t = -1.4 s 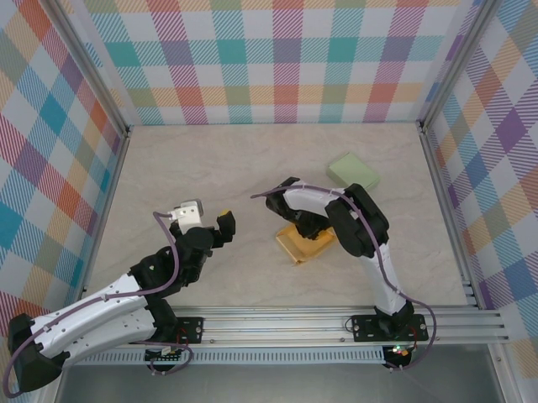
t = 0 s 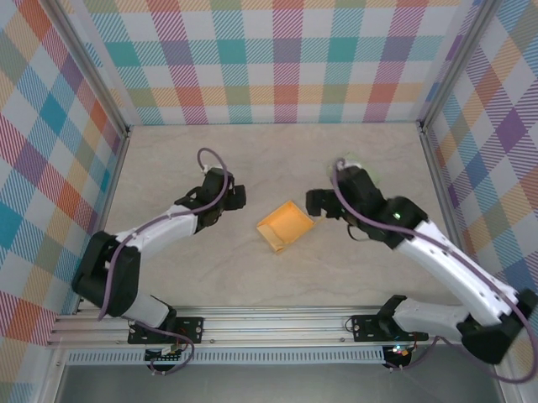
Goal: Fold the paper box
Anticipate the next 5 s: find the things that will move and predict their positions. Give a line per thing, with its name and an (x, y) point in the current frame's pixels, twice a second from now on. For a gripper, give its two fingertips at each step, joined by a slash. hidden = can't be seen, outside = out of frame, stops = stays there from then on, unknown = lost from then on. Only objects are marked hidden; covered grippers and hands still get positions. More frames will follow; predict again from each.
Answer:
orange paper box: (287, 226) (287, 226) (287, 226) (287, 226) (290, 226) (294, 226) (296, 226) (295, 225) (293, 221) (287, 209) (283, 205)
robot's left gripper: (212, 194)/(238, 192) (226, 206)/(244, 206) (228, 208)/(246, 208) (234, 211)/(252, 211) (250, 226)/(267, 227) (256, 242)/(274, 243) (258, 237)/(277, 237) (249, 208)/(268, 217) (265, 211)/(272, 216) (258, 216)/(261, 217) (253, 223)/(257, 224)
robot's right gripper: (313, 196)/(347, 195) (338, 254)/(369, 262) (322, 261)/(341, 268) (327, 263)/(341, 267) (309, 234)/(321, 238) (309, 217)/(320, 221) (314, 189)/(326, 193) (343, 230)/(365, 240) (330, 261)/(347, 269) (322, 255)/(338, 263) (315, 225)/(330, 233)

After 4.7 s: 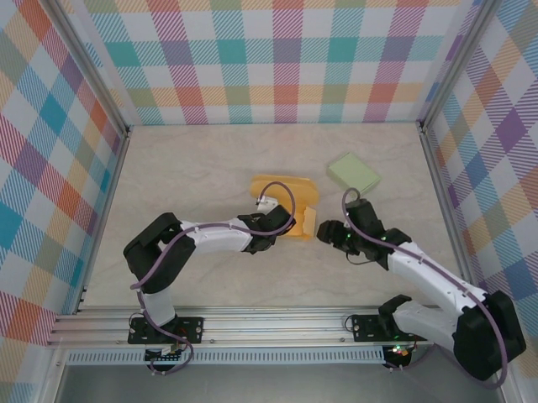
orange paper box: (285, 205) (282, 205) (280, 205) (280, 212) (272, 203) (272, 204) (273, 207) (274, 207) (288, 229) stops
robot's left gripper: (256, 222)/(259, 223) (253, 223)/(257, 224) (254, 224)/(258, 225) (256, 224)/(260, 225) (256, 224)/(260, 225) (249, 219)/(260, 219) (230, 209)/(244, 208) (209, 209)/(224, 207) (217, 211)/(232, 211) (222, 213)/(245, 218) (229, 225)/(254, 240)
robot's right gripper: (321, 233)/(334, 239) (308, 222)/(321, 229) (296, 212)/(306, 218) (299, 221)/(307, 224) (302, 214)/(303, 214) (302, 216)/(304, 217) (305, 220)/(308, 220) (303, 219)/(305, 220) (314, 235)/(326, 234) (306, 231)/(326, 231) (306, 227)/(337, 227)

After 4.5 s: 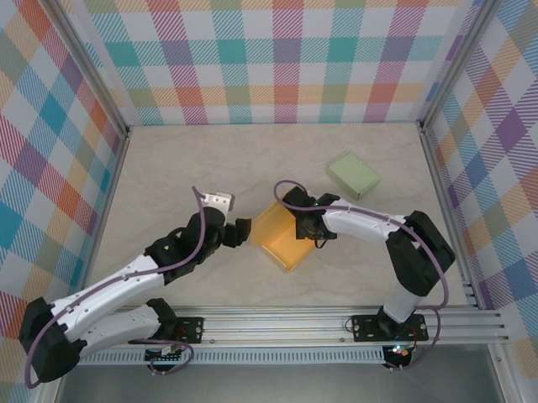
orange paper box: (285, 233) (285, 232) (286, 232) (287, 229) (288, 221) (288, 215) (288, 215) (288, 215) (288, 212) (290, 203) (291, 200)
robot's left gripper: (222, 213)/(245, 218) (228, 225)/(254, 239) (242, 226)/(262, 241) (253, 221)/(262, 230) (266, 207)/(268, 211) (270, 183)/(277, 206) (240, 197)/(256, 210) (242, 208)/(255, 215) (251, 202)/(258, 205) (257, 201)/(259, 202) (259, 198)/(259, 198)
robot's right gripper: (306, 231)/(326, 231) (305, 227)/(336, 227) (326, 225)/(357, 229) (320, 219)/(345, 226) (325, 214)/(350, 222) (319, 213)/(344, 213) (309, 208)/(328, 204) (305, 198)/(321, 194) (304, 197)/(316, 194) (301, 196)/(308, 195) (304, 191)/(316, 188)

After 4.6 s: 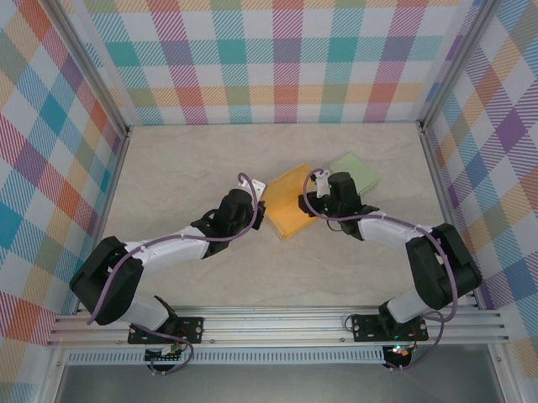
orange paper box: (290, 201) (291, 200) (292, 198) (293, 197) (287, 191) (281, 186) (281, 187) (277, 191) (272, 196) stops
robot's left gripper: (258, 199)/(260, 200) (260, 197)/(260, 197) (260, 197)/(261, 197) (260, 197)/(261, 198) (260, 184)/(261, 184) (257, 171)/(258, 171) (257, 180)/(258, 180) (255, 192)/(256, 192) (243, 203)/(259, 203) (213, 204)/(242, 198) (224, 173)/(255, 171)
robot's right gripper: (299, 198)/(304, 196) (308, 188)/(322, 184) (305, 178)/(318, 171) (301, 178)/(309, 173) (303, 175)/(305, 175) (299, 168)/(301, 168) (297, 175)/(300, 174) (294, 188)/(297, 187) (294, 195)/(297, 195) stops

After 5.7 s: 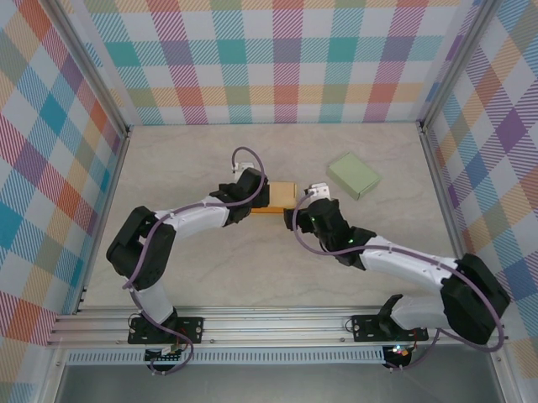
orange paper box: (272, 197) (272, 200) (272, 200) (270, 200) (270, 200) (266, 197) (260, 192) (262, 190) (266, 195) (270, 195) (277, 206)
robot's left gripper: (230, 189)/(259, 189) (229, 197)/(258, 197) (230, 198)/(258, 197) (231, 194)/(254, 192) (233, 196)/(250, 193) (238, 193)/(243, 192) (236, 190)/(237, 190) (239, 189)/(240, 189) (230, 193)/(239, 190) (227, 195)/(251, 200) (248, 209)/(263, 239)
robot's right gripper: (290, 208)/(320, 202) (301, 198)/(328, 198) (291, 203)/(311, 204) (289, 207)/(309, 208) (293, 202)/(313, 207) (285, 202)/(301, 210) (280, 194)/(291, 203) (273, 191)/(281, 197) (277, 198)/(283, 204) (282, 198)/(286, 204) (295, 207)/(300, 214)

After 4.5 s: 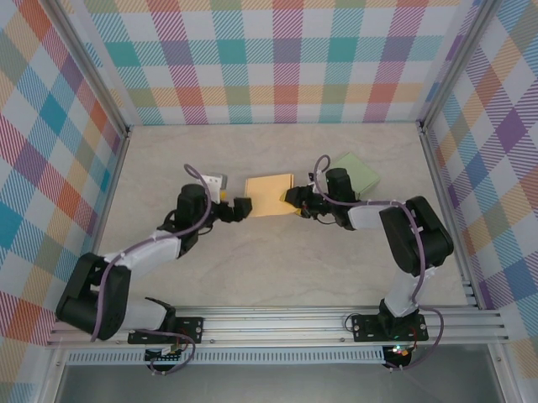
orange paper box: (270, 195) (277, 206) (284, 216) (287, 220) (286, 219) (287, 222) (284, 233) stops
robot's left gripper: (227, 194)/(250, 199) (247, 208)/(263, 238) (255, 220)/(261, 250) (266, 218)/(270, 244) (267, 221)/(270, 238) (267, 225)/(269, 238) (265, 234)/(265, 245) (262, 236)/(262, 246) (264, 233)/(264, 245) stops
robot's right gripper: (282, 198)/(286, 204) (295, 206)/(300, 214) (301, 223)/(306, 230) (301, 223)/(306, 231) (301, 222)/(306, 231) (302, 221)/(308, 232) (314, 214)/(322, 227) (326, 216)/(337, 222) (313, 228)/(328, 226) (304, 225)/(317, 220) (300, 223)/(307, 220)

